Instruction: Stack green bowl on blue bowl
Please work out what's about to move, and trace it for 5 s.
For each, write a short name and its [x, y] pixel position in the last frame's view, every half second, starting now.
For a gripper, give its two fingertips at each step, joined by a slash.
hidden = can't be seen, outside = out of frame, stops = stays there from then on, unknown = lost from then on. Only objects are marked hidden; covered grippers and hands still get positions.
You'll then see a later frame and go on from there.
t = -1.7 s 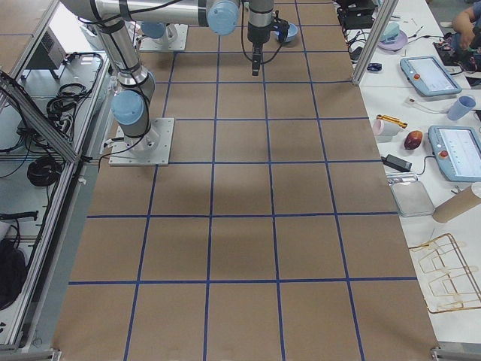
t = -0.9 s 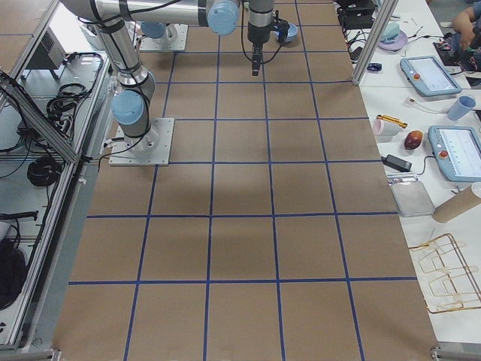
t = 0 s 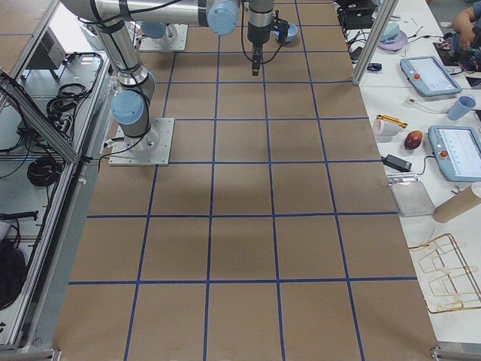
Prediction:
robot's left gripper: outside outside outside outside outside outside outside outside outside/[246, 3] stops

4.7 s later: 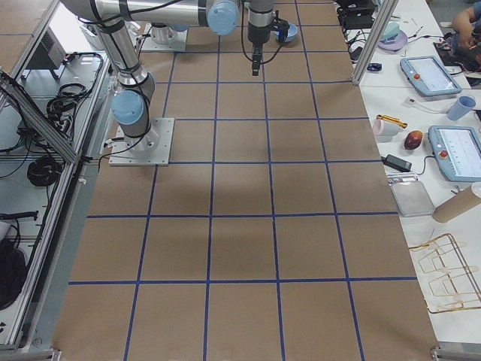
robot's left gripper: outside/[245, 4] [245, 0]/[244, 5] [245, 2]/[245, 5] [245, 2]/[245, 3] [244, 1]/[244, 2] outside outside outside [275, 2]/[276, 2] [282, 10]/[283, 10] [280, 18]/[280, 19]

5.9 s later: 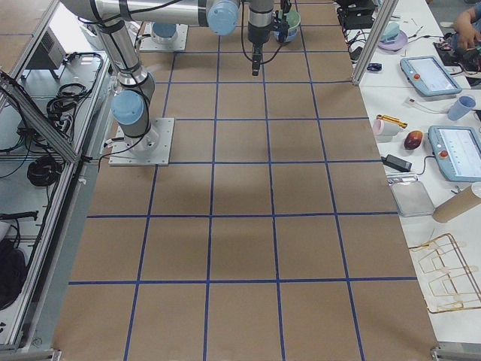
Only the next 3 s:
robot's left gripper: [278, 20]/[278, 20] [277, 19]/[278, 21] [277, 11]/[281, 17] [276, 4]/[280, 11] outside/[276, 4] outside outside

